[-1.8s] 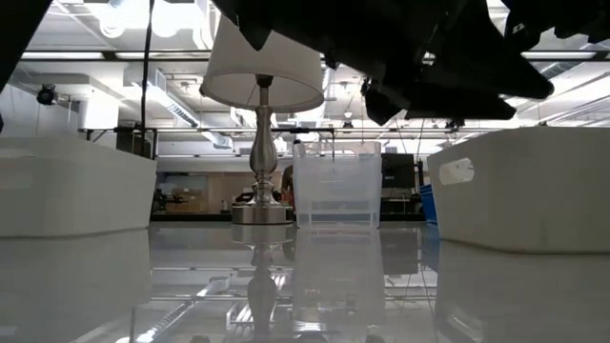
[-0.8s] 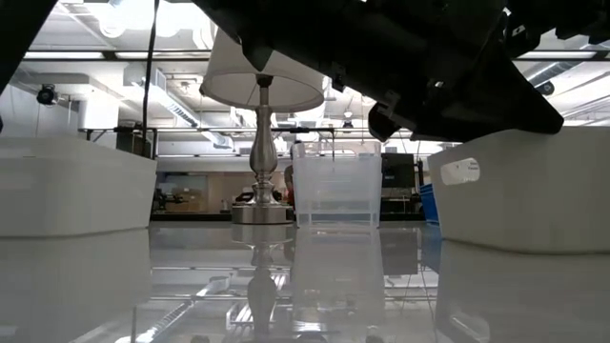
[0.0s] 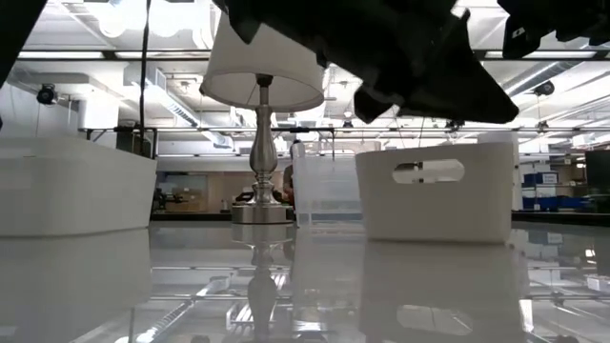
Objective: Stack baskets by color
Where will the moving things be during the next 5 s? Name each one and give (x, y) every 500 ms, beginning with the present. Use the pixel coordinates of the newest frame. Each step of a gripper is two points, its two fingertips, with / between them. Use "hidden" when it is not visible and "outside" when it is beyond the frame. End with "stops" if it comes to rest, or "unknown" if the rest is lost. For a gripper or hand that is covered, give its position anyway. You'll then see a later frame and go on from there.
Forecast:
white plastic basket: (436, 192) (437, 192) (437, 192) (431, 181) (374, 146) (242, 77) (140, 63) (78, 103) (86, 106) (82, 109) (79, 113)
robot's left gripper: (509, 119)/(509, 119) (492, 97)/(499, 94) (465, 147)/(479, 147) (474, 147)/(474, 147) (435, 62)/(435, 62) outside (164, 25)/(164, 25) (105, 70)/(105, 70) (95, 90)/(95, 90) (95, 85)/(92, 85) (87, 87)/(78, 89)

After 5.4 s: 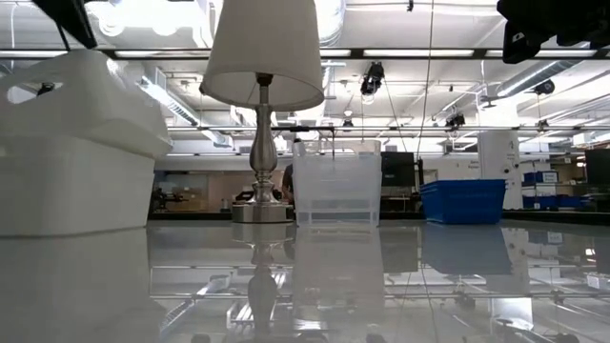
white plastic basket: (76, 116) (67, 124) (67, 124) (70, 123) (84, 116) (111, 103) (99, 113) (89, 120) (87, 126) (87, 136) (86, 137)
white plastic basket: (68, 187) (67, 187) (67, 187) (69, 187) (75, 187) (84, 186) stops
robot's left gripper: (90, 46)/(84, 41) (103, 65)/(113, 62) (92, 89)/(106, 87) (98, 96)/(99, 96) (114, 97)/(114, 97) (137, 84)/(137, 84) (127, 94)/(127, 94) (118, 99)/(118, 99) (113, 100)/(119, 101) (86, 75)/(90, 74) (73, 91)/(73, 91)

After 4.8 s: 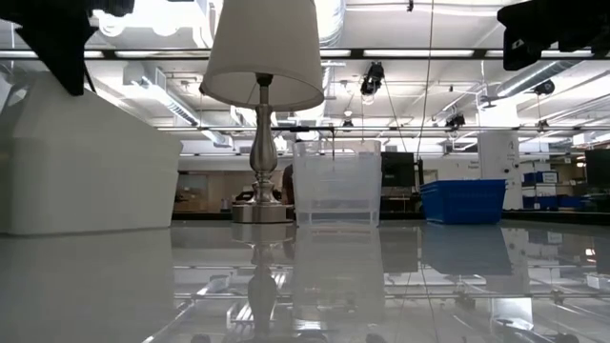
white plastic basket: (86, 137) (86, 137) (86, 137) (86, 137) (93, 140) (87, 166) (86, 173) stops
robot's left gripper: (76, 94)/(76, 94) (130, 65)/(131, 65) (115, 108)/(127, 110) (120, 119)/(121, 119) (133, 118)/(133, 118) (123, 125)/(128, 127) (169, 87)/(177, 86) outside (171, 72)/(171, 72) (142, 79)/(142, 79) (145, 97)/(145, 97)
robot's right gripper: (498, 31)/(498, 31) (498, 31)/(498, 31) (498, 31)/(498, 31) (498, 31)/(498, 31) (498, 32)/(498, 32) (498, 35)/(498, 35) (501, 51)/(500, 51) (508, 48)/(507, 48) (491, 55)/(491, 55) (500, 67)/(500, 67) (492, 83)/(492, 83)

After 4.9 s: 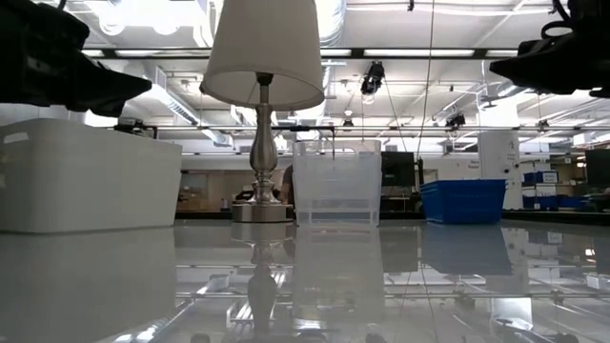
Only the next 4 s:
robot's left gripper: (144, 94)/(144, 94) (146, 110)/(146, 110) (146, 121)/(146, 121) stops
robot's right gripper: (498, 77)/(497, 77) (488, 89)/(488, 89) stops

